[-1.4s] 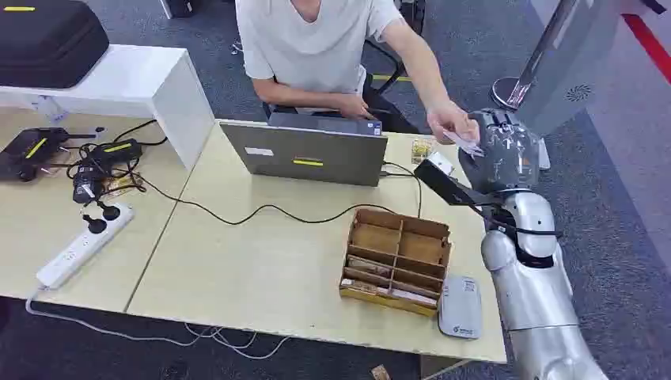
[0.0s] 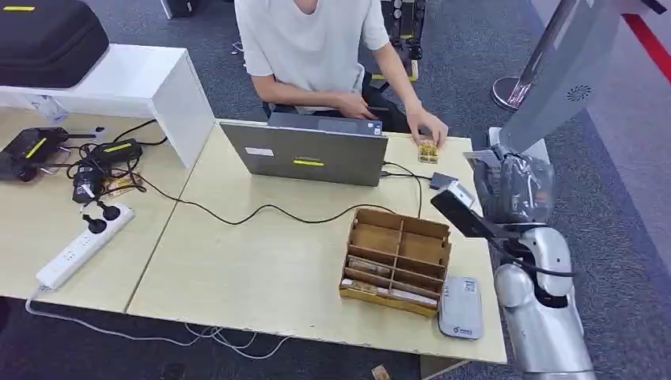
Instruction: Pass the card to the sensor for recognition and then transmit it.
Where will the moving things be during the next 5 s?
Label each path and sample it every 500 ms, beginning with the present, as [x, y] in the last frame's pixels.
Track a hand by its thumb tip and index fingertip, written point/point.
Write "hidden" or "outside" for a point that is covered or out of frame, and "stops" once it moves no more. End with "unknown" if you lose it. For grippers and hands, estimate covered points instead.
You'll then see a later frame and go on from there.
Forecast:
white card: [481, 157] [491, 195] [500, 232] [497, 255] [491, 270] [488, 270] [500, 190] [512, 110] [446, 112] [397, 143] [396, 148]
robot hand: [478, 163]/[493, 152] [488, 200]/[503, 189] [497, 238]/[513, 227] [495, 261]/[508, 250] [490, 275]/[502, 264] [488, 275]/[498, 264] [498, 198]/[508, 184] [507, 120]/[517, 104] [502, 96]/[525, 47] [467, 144]/[509, 74] [431, 227]/[466, 154]
human hand on the right: [417, 142]/[435, 145] [412, 138]/[428, 140] [408, 134]/[421, 136] [404, 132]/[416, 134] [404, 132]/[415, 134] [411, 129]/[423, 130] [449, 115]/[460, 107] [486, 100]/[498, 85] [438, 112]/[453, 116] [388, 126]/[400, 143] [381, 125]/[391, 142]

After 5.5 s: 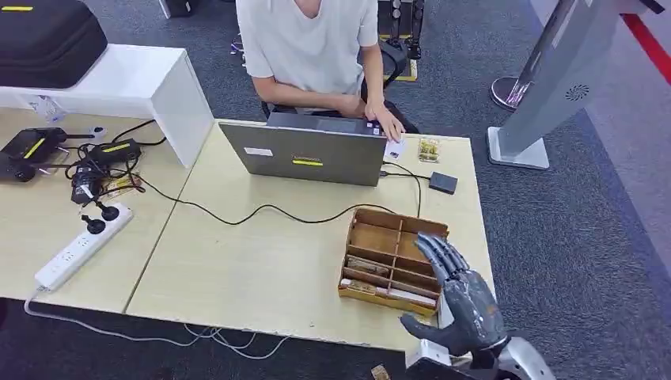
brown patterned card: [368, 267] [368, 267] [368, 267] [368, 267] [368, 267] [368, 267] [367, 272] [377, 278] [389, 237] [420, 169] [478, 77]
robot hand: [404, 318]/[417, 240] [359, 350]/[360, 273] [347, 351]/[345, 275] [350, 341]/[351, 268] [354, 330]/[357, 262] [356, 321]/[361, 255] [361, 302]/[358, 268] [365, 287]/[362, 275] [377, 241]/[375, 232] [411, 172]/[411, 159] [475, 81]/[475, 62]
human hand on the right: [376, 122]/[390, 140] [414, 145]/[435, 151] [418, 150]/[435, 160] [418, 150]/[436, 160] [418, 150]/[437, 160] [418, 150]/[438, 159] [417, 150]/[436, 156] [417, 151]/[434, 156] [416, 144]/[433, 155] [421, 135]/[440, 141] [436, 125]/[461, 106]

